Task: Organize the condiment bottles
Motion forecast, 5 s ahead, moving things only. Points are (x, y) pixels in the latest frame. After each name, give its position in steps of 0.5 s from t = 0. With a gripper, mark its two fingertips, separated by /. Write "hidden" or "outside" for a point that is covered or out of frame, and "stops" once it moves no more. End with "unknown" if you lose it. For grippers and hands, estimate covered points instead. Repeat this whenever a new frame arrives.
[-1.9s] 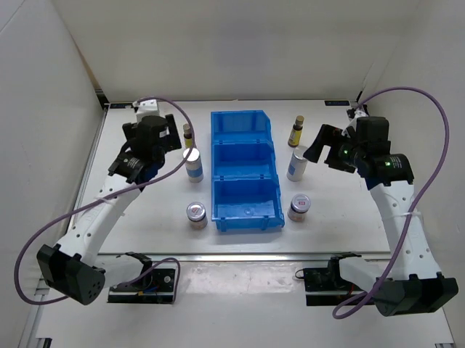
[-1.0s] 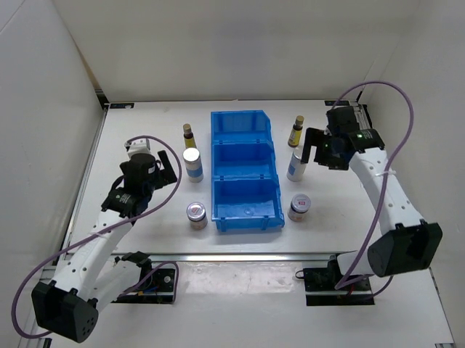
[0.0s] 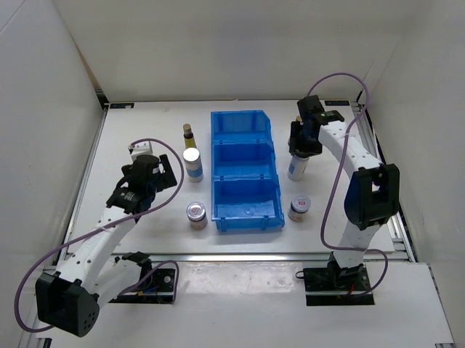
white shaker with blue label: (298, 164) (293, 150) (281, 147) (267, 159) (266, 164) stops
white shaker with blue label: (193, 165) (193, 165) (193, 165) (193, 165) (193, 165) (193, 165) (193, 165) (193, 165) (193, 165) (193, 162) (198, 141)
robot's left gripper: (145, 181)/(169, 174) (142, 178)/(167, 171) (141, 173)/(166, 166) (143, 167)/(168, 160) (154, 159)/(179, 154) (164, 145)/(189, 141) (173, 144)/(197, 142) (176, 144)/(200, 142) (180, 151)/(203, 150) (183, 154)/(199, 152) (188, 126)/(205, 125)
robot's right gripper: (294, 153)/(309, 154) (291, 134)/(308, 135) (270, 136)/(287, 134) (262, 154)/(277, 152) (256, 161)/(276, 158) (262, 136)/(290, 134) (274, 164)/(301, 161) (279, 167)/(306, 164) (280, 171)/(307, 169) stops

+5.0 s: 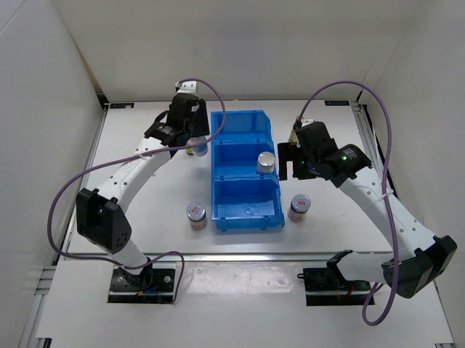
white shaker with blue label: (198, 141) (225, 140) (224, 162) (224, 165) stops
short jar with silver lid: (299, 207) (299, 207) (299, 207) (299, 207) (299, 207) (298, 207) (299, 203) (298, 196) (288, 191) (270, 198) (261, 201)
robot's left gripper: (188, 126)/(205, 125) (216, 123)/(234, 124) (217, 150)/(233, 150) (215, 150)/(238, 149) (162, 131)/(188, 124) (153, 158)/(178, 151) (155, 159)/(179, 151) (156, 159)/(180, 151) (156, 160)/(181, 151) (158, 161)/(182, 153) (167, 177)/(191, 170)
robot's right gripper: (280, 173)/(308, 171) (281, 175)/(308, 173) (288, 185)/(315, 184) (289, 198)/(315, 197) (286, 204)/(311, 203) (286, 208)/(308, 208) (289, 210)/(306, 211) (291, 197)/(309, 197) (276, 196)/(295, 193) (260, 204)/(277, 199) (251, 207)/(268, 202)

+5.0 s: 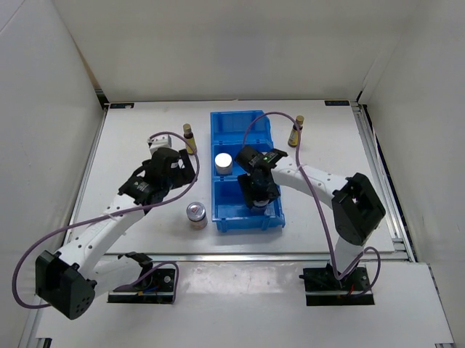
short jar with silver lid: (197, 215) (197, 215) (197, 215) (197, 215) (197, 215) (192, 211) (213, 173) (228, 194) (234, 202) stops
robot's left gripper: (168, 178)/(192, 171) (179, 186)/(202, 183) (191, 200)/(214, 198) (179, 201)/(204, 197) (181, 212)/(205, 209) (182, 212)/(200, 209) (199, 165)/(220, 162) (223, 188)/(242, 188) (224, 196)/(245, 196) (224, 172)/(250, 172) (185, 160)/(211, 157)
robot's right gripper: (251, 207)/(267, 202) (248, 201)/(273, 194) (252, 193)/(277, 187) (253, 194)/(278, 188) (253, 196)/(279, 189) (255, 198)/(280, 192) (260, 195)/(286, 189) (269, 191)/(296, 187) (274, 192)/(301, 189) (285, 159)/(314, 158) (289, 130)/(312, 131)

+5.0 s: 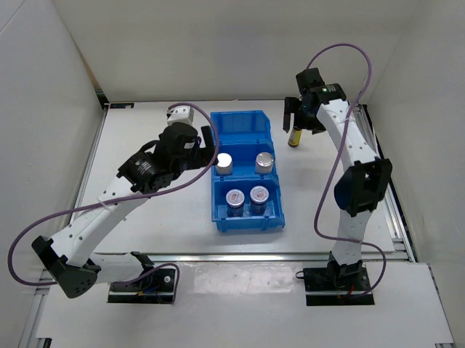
small yellow-label bottle: (296, 132) (296, 132) (296, 132) (294, 132) (294, 121) (264, 123) (257, 130) stops
robot's left gripper: (189, 155)/(216, 152) (177, 164)/(203, 161) (178, 167)/(204, 165) (176, 169)/(202, 166) (177, 169)/(203, 167) (177, 169)/(203, 167) (175, 168)/(201, 166) (173, 168)/(200, 166) (166, 164)/(193, 160) (165, 144)/(188, 139) (174, 127)/(194, 123)
robot's right gripper: (289, 131)/(312, 132) (293, 118)/(313, 121) (291, 122)/(306, 124) (296, 122)/(302, 122) (298, 114)/(304, 115) (265, 111)/(272, 111) (257, 124)/(262, 123) (252, 125)/(261, 122) (250, 116)/(269, 111) (277, 109)/(302, 107) (277, 144)/(302, 142)

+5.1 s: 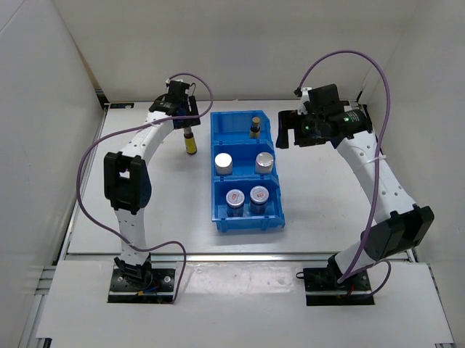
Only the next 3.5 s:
small yellow-label bottle: (190, 140) (190, 140) (190, 139) (215, 119) (229, 120) (229, 133) stops
robot's left gripper: (174, 127)/(193, 123) (180, 126)/(191, 124) (184, 126)/(191, 124) (203, 101)/(211, 100) (224, 103)/(232, 103) (225, 122)/(233, 123) (215, 118)/(238, 118) (161, 108)/(190, 103)
robot's right gripper: (277, 144)/(302, 141) (279, 145)/(303, 142) (279, 145)/(304, 142) (282, 144)/(307, 141) (285, 143)/(311, 141) (288, 149)/(314, 147) (291, 150)/(318, 148) (300, 154)/(328, 156)

